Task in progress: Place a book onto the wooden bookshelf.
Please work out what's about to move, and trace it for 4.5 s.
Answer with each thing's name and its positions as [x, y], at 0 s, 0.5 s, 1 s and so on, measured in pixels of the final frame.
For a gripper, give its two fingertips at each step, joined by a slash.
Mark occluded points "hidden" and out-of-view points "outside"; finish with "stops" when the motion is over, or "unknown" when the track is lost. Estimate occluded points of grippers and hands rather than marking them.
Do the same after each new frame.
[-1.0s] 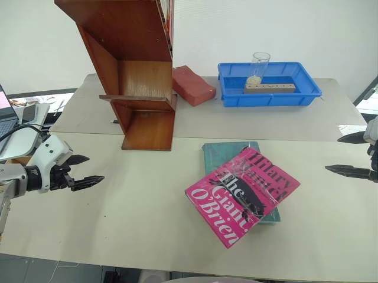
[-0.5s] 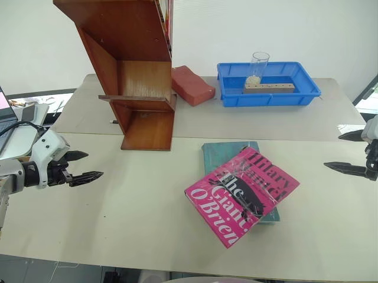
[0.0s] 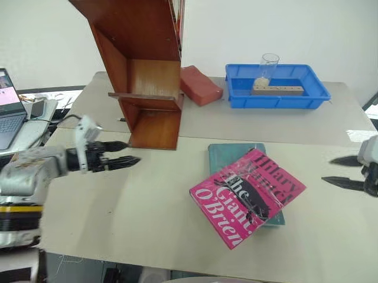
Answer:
pink book: [246, 196] [241, 194] [232, 189] [214, 165] [197, 141] [186, 99] [164, 90] [150, 88] [145, 88] [143, 88]
left gripper: [129, 145]/[141, 159] [193, 167]/[196, 169] [211, 182]/[210, 184] [197, 164]/[196, 167] [182, 147]/[181, 150] [172, 105]/[170, 112] [157, 87]/[156, 96] [133, 80]/[137, 97] [96, 78]/[112, 110] [90, 118]/[106, 147]
right gripper: [329, 162]/[321, 178] [302, 198]/[302, 199] [274, 181]/[275, 183] [270, 171]/[271, 173] [266, 162]/[267, 163] [277, 138]/[277, 140] [275, 110]/[275, 112] [274, 98]/[274, 100] [277, 99]/[277, 101] [283, 115]/[284, 117]

